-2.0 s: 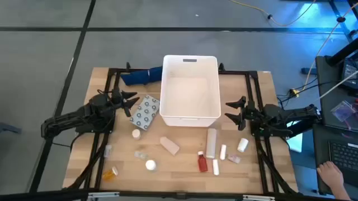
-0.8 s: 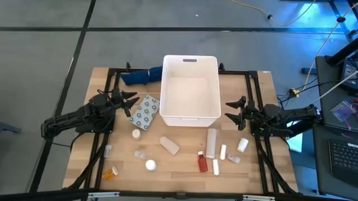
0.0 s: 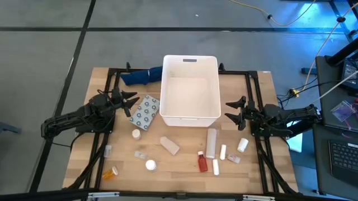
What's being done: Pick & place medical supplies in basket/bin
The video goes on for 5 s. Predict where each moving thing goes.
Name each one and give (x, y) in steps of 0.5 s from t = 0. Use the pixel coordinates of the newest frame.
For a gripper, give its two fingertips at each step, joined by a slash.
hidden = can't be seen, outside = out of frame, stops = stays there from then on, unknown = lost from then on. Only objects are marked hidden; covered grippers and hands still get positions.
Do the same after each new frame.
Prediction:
long beige bandage roll: (211, 143) (211, 143) (211, 143) (211, 143) (211, 143) (211, 143) (211, 143) (211, 143) (211, 143) (215, 116) (207, 86)
robot's right gripper: (225, 113)/(226, 104) (225, 113)/(226, 103) (235, 98)/(235, 91) (235, 85)/(240, 79) (225, 99)/(232, 95) (229, 133)/(239, 130) (212, 143)/(222, 140) (207, 147)/(216, 145) (212, 149)/(215, 148) (213, 137)/(213, 134) (201, 82)/(203, 78)

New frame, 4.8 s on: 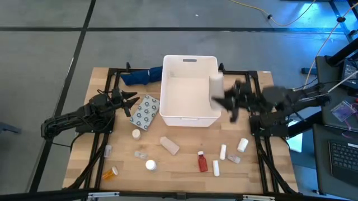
long beige bandage roll: (216, 92) (193, 77) hidden hidden hidden (194, 78) stops
robot's right gripper: (211, 95)/(212, 91) (190, 77)/(191, 73) (196, 80)/(196, 76) (197, 82)/(197, 78) (198, 81)/(198, 72) (187, 70)/(190, 58) (176, 81)/(183, 68) (172, 118)/(176, 103) (169, 134)/(176, 120) (165, 149)/(171, 139) (168, 153)/(173, 144)

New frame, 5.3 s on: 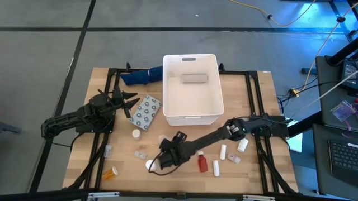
medium beige bandage roll: (167, 143) (166, 145) (165, 141) (163, 129) hidden hidden hidden (199, 87) stops
robot's right gripper: (168, 149)/(173, 141) (169, 150)/(172, 144) (167, 150)/(169, 147) (169, 107)/(172, 103) (196, 82)/(197, 78) (195, 81)/(195, 78) (198, 87)/(198, 83) (200, 87)/(200, 81) (201, 82)/(202, 72) (184, 75)/(187, 65) (180, 98)/(180, 87)

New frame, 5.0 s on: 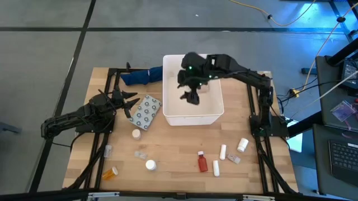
robot's left gripper: (138, 94)/(140, 98) (139, 96)/(141, 101) (132, 97)/(130, 105) (139, 97)/(137, 105) (146, 108)/(145, 116) (140, 122)/(143, 128) (140, 128)/(145, 134) (137, 133)/(145, 140) (133, 129)/(143, 136) (130, 131)/(139, 136) (132, 133)/(139, 137)
robot's right gripper: (181, 100)/(181, 89) (180, 113)/(183, 101) (181, 136)/(187, 124) (169, 155)/(174, 144) (190, 152)/(191, 141) (199, 146)/(199, 135) (200, 149)/(200, 139) stops

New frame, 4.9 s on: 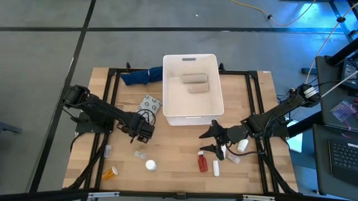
small beige bandage roll: hidden hidden (175, 135) (180, 131) (180, 130) (180, 131) (180, 133) (183, 127) (187, 114) hidden hidden
robot's left gripper: (131, 133)/(139, 137) (139, 134)/(142, 136) (168, 131)/(169, 135) (182, 129)/(181, 135) (182, 129)/(181, 135) (181, 130)/(180, 136) (182, 129)/(181, 137) (175, 114)/(174, 123) (158, 94)/(159, 103) (152, 91)/(155, 99) (152, 88)/(155, 97)
robot's right gripper: (200, 149)/(199, 138) (198, 148)/(197, 137) (192, 138)/(191, 129) (187, 138)/(188, 127) (180, 136)/(182, 128) (181, 136)/(181, 132) (181, 135)/(181, 135) (184, 131)/(184, 131) (195, 96)/(195, 96) (198, 95)/(198, 95) (202, 95)/(202, 95)

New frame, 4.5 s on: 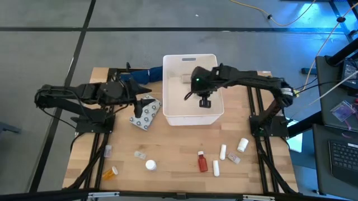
grey patterned box: (145, 112) (145, 112) (145, 112) (145, 112) (145, 112) (145, 112) (145, 112) (146, 112) (146, 115) (148, 126) (150, 138)
robot's left gripper: (152, 91)/(155, 99) (152, 88)/(155, 97) (152, 90)/(155, 98) (152, 90)/(155, 98) (151, 91)/(154, 99) (142, 92)/(148, 97) (138, 98)/(142, 101) (141, 102)/(141, 102) (143, 110)/(143, 110) (143, 125)/(143, 125) (147, 137)/(147, 137)
robot's right gripper: (198, 95)/(198, 95) (202, 95)/(202, 95) (203, 95)/(203, 93) (202, 89)/(202, 82) (194, 96)/(195, 88) (214, 114)/(216, 108) (207, 120)/(209, 114) (207, 120)/(209, 115) (204, 121)/(206, 116) (199, 135)/(201, 129) (190, 147)/(191, 141)

